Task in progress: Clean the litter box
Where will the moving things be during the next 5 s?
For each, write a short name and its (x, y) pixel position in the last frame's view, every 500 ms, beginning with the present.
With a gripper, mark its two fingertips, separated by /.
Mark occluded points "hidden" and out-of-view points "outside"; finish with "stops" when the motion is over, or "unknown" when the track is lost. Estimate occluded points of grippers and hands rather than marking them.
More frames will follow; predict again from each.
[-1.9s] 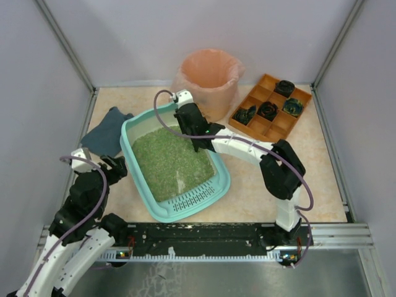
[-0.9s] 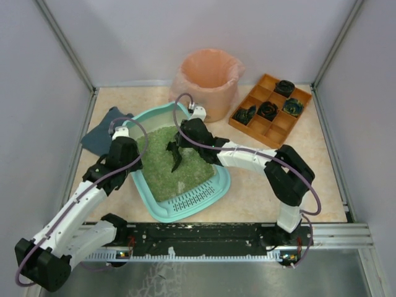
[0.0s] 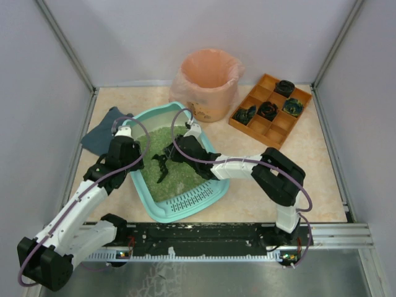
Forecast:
black slotted scoop: (163, 163) (165, 169) (175, 162) (182, 157) (186, 153) (187, 152) (186, 154) (186, 154) (190, 151) (190, 152) (188, 154)
robot's right gripper: (164, 150)/(166, 151) (170, 154)/(171, 154) (183, 146)/(185, 146) (201, 133)/(202, 134) (202, 139)/(203, 140) (200, 139)/(201, 140) (204, 141)/(204, 142) stops

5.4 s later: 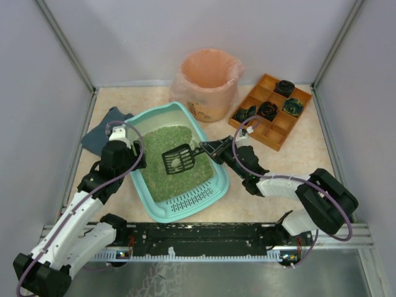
black slotted scoop: (186, 156) (186, 151) (193, 128) (205, 94) (216, 74) (222, 63) (221, 57) (219, 60) (205, 94) (181, 125) (179, 130)
pale green litter clump: (176, 163) (177, 153) (183, 127) (196, 93) (207, 72) (213, 61) hidden hidden hidden hidden hidden
robot's left gripper: (127, 157)/(144, 155) (127, 157)/(144, 155) (126, 157)/(143, 155) (127, 158)/(144, 155) (128, 158)/(145, 155) (129, 158)/(146, 156) (129, 159)/(146, 157) (129, 161)/(143, 159) (126, 161)/(141, 159) (123, 150)/(137, 147) (127, 148)/(136, 147)
robot's right gripper: (200, 143)/(201, 144) (200, 139)/(201, 140) (204, 122)/(205, 123) (232, 71)/(233, 72) (236, 50)/(237, 51) (226, 49)/(228, 49) (220, 45)/(222, 44) (227, 35)/(230, 34) (210, 83)/(212, 82) (179, 107)/(181, 107) (178, 108)/(180, 107)

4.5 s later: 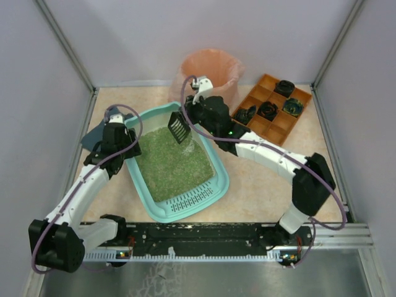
black slotted scoop: (181, 125) (179, 130) (176, 134) (168, 139) (158, 144) (157, 149) (159, 153) (167, 146) (181, 131) (185, 133) (185, 134)
robot's right gripper: (180, 107)/(182, 107) (178, 108)/(180, 107) (172, 116)/(174, 116) (169, 121)/(171, 121) (158, 135)/(160, 135) (157, 139)/(158, 139) (164, 145)/(166, 145) (179, 136)/(180, 136) (191, 121)/(193, 122) (199, 124)/(200, 125) (199, 125)/(200, 126)

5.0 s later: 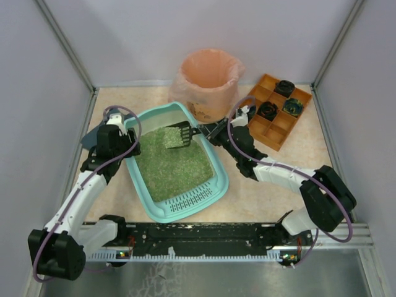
teal litter box: (174, 163) (172, 165) (169, 168) stops
black slotted scoop: (185, 134) (187, 138) (184, 140) (181, 140) (181, 146) (169, 165) (157, 178) (152, 181) (155, 179) (163, 169) (173, 158)
pale green litter clump: hidden (148, 184) (144, 184) (141, 185) (141, 185) (141, 185) (141, 185) (141, 185) (143, 183) (151, 175) (161, 165)
robot's left gripper: (126, 146)/(139, 144) (127, 148)/(133, 147) (129, 145)/(131, 145) (127, 144)/(139, 143) (124, 144)/(140, 142) (126, 152)/(138, 150) (126, 152)/(138, 150) (126, 152)/(138, 151) (124, 152)/(139, 150) (116, 149)/(133, 145) (115, 149)/(132, 145)
robot's right gripper: (200, 125)/(201, 126) (200, 130)/(201, 131) (192, 133)/(193, 133) (185, 131)/(187, 131) (179, 135)/(181, 134) (164, 154)/(166, 154) (158, 166)/(160, 165) (152, 170)/(154, 170) (165, 170)/(167, 170) (171, 159)/(172, 160) (190, 145)/(191, 146)

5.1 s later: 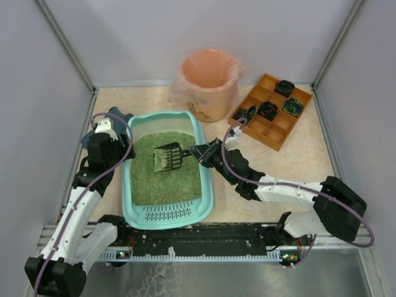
black slotted scoop: (175, 155) (180, 154) (181, 152) (180, 154) (180, 138) (207, 74) (224, 62) (220, 58) (210, 72) (210, 99) (187, 135)
pale green litter clump: (164, 162) (168, 161) (169, 160) (167, 163) (170, 148) (195, 81) (213, 71) hidden hidden hidden hidden
robot's right gripper: (190, 146)/(191, 146) (194, 146)/(195, 147) (196, 143)/(196, 144) (193, 146)/(194, 146) (196, 131)/(197, 132) (222, 65)/(223, 66) (231, 51)/(233, 52) (220, 48)/(222, 47) (217, 65)/(219, 64) (219, 89)/(221, 89) (190, 125)/(192, 124)

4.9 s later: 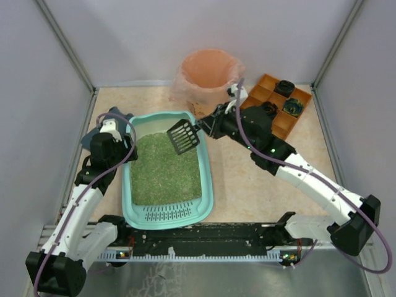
black slotted scoop: (189, 133) (176, 144) (164, 147) (152, 149) (151, 155) (153, 160) (157, 161) (166, 158) (176, 157) (180, 155) (180, 155)
robot's left gripper: (120, 150)/(136, 147) (123, 151)/(137, 149) (125, 153)/(137, 152) (127, 155)/(137, 153) (127, 155)/(137, 153) (126, 154)/(138, 152) (123, 151)/(138, 149) stops
robot's right gripper: (197, 119)/(199, 119) (178, 132)/(180, 131) (168, 128)/(170, 128) (153, 141)/(155, 142) (156, 147)/(157, 147) (160, 155)/(162, 156) (168, 149)/(169, 150) (181, 151)/(182, 152) (188, 147)/(189, 147) (194, 147)/(195, 148) (195, 147)/(196, 148)

